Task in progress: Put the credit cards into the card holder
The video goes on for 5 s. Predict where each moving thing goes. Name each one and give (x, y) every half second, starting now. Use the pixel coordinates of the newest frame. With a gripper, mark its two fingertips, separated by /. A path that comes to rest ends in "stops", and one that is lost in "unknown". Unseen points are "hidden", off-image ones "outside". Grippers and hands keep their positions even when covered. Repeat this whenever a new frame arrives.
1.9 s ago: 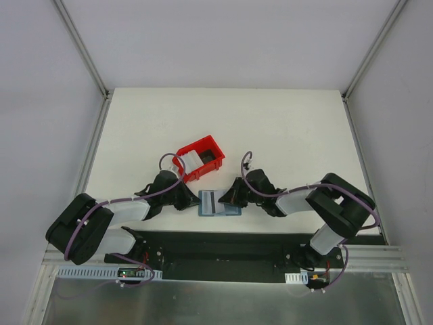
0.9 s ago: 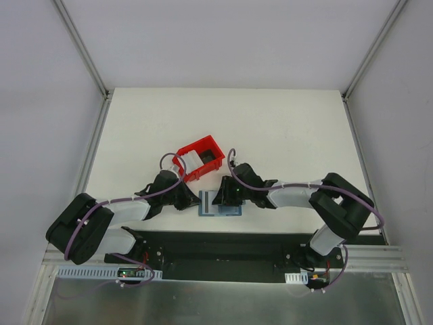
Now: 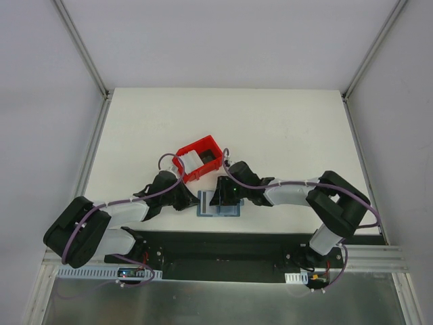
blue card holder: (219, 204) (214, 204) (210, 205) (208, 206) (207, 206) (206, 208) (206, 209) (213, 211) (218, 211) stops
white credit card with black stripe: (208, 202) (203, 203) (200, 204) (198, 206) (198, 206) (197, 208) (199, 208) (206, 210) hidden hidden hidden
robot's left gripper: (198, 202)/(198, 202) (193, 202)/(193, 202) (190, 204)/(190, 204) (188, 206)/(188, 206) (187, 206)/(187, 206) (187, 208)/(187, 208) (191, 202)/(191, 202) (203, 205)/(203, 205) (210, 203)/(212, 203) (218, 205)/(224, 205) (222, 206)/(227, 207)
robot's right gripper: (210, 203)/(215, 204) (220, 187)/(231, 185) (226, 206)/(235, 205) (225, 205)/(238, 202) (226, 199)/(234, 197) (234, 202)/(234, 202) (229, 207)/(229, 207) (228, 206)/(228, 206) (232, 206)/(232, 206) (238, 204)/(238, 204) (238, 205)/(238, 205)

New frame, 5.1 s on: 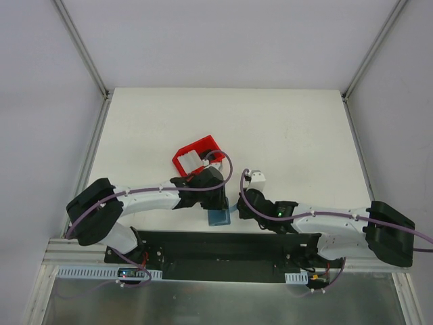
robot's left gripper: (221, 206)/(227, 206) (216, 200)/(226, 202) (207, 194)/(222, 199) (198, 196)/(207, 198) (204, 205)/(212, 206) (208, 208)/(215, 210) stops
robot's right gripper: (238, 205)/(238, 205) (238, 206)/(238, 206) (238, 207)/(238, 207) (238, 206)/(238, 206) (237, 205)/(237, 205) (236, 205)/(236, 205) (232, 205)/(232, 205) (225, 209)/(225, 209) (219, 207)/(224, 206) (231, 203)/(234, 203) (231, 208)/(234, 207)

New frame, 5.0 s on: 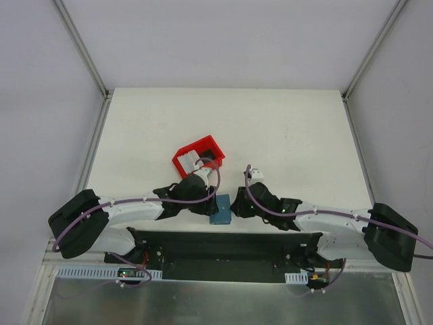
robot's right gripper: (231, 207)/(234, 207) (228, 210)/(231, 209) (230, 205)/(233, 205) (235, 204)/(237, 204) (231, 208)/(233, 208) (227, 207)/(228, 207) (224, 207)/(225, 207) stops

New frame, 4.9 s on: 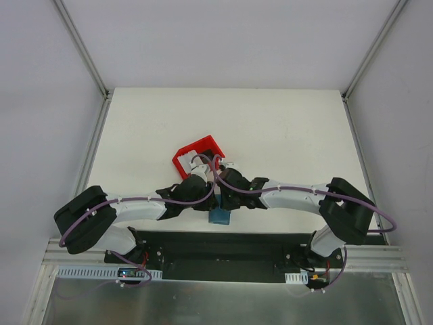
robot's right gripper: (223, 206)/(223, 206) (222, 207)/(222, 207) (222, 207)/(222, 207) (221, 206)/(223, 206) (222, 206)/(222, 206) (221, 207)/(223, 206) (226, 205)/(231, 204) (228, 206)/(231, 205) (225, 206)/(228, 206) stops

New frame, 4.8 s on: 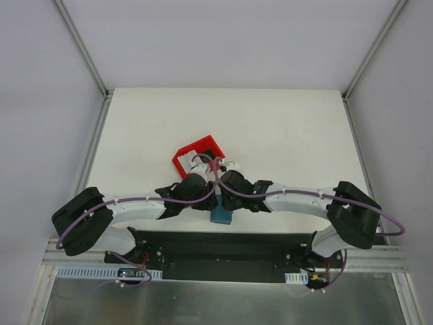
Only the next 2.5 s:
robot's left gripper: (207, 201)/(217, 203) (207, 201)/(216, 203) (201, 200)/(216, 202) (173, 193)/(194, 191) (155, 192)/(174, 184) (149, 194)/(169, 185)
robot's right gripper: (223, 204)/(226, 203) (223, 205)/(226, 205) (224, 204)/(228, 202) (230, 190)/(247, 185) (260, 186)/(281, 187) (279, 184)/(302, 188)

